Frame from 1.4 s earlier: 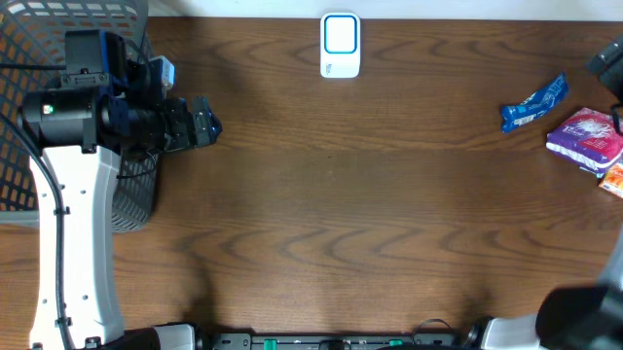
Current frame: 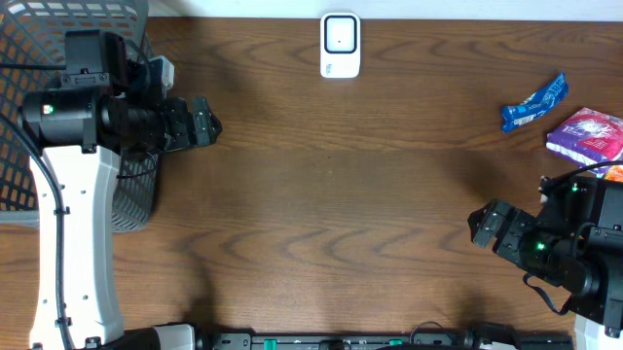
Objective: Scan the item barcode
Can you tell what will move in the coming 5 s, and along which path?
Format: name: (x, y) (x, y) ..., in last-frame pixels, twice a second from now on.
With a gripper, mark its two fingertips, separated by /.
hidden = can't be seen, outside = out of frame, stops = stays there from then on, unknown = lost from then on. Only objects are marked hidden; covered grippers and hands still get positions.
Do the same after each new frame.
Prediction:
right gripper: (469, 218)/(474, 214) (458, 212)/(485, 205) (447, 206)/(495, 196) (443, 202)/(499, 194) (444, 199)/(500, 195) (447, 198)/(503, 195) (447, 198)/(504, 195) (449, 199)/(508, 195) stops

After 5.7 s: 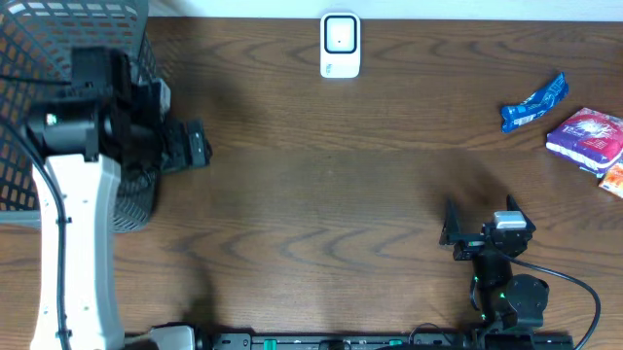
left gripper: (210, 148)/(211, 152) (213, 194)/(220, 200) (158, 197)/(218, 198) (155, 198)/(215, 197) (152, 199)/(211, 196) stops

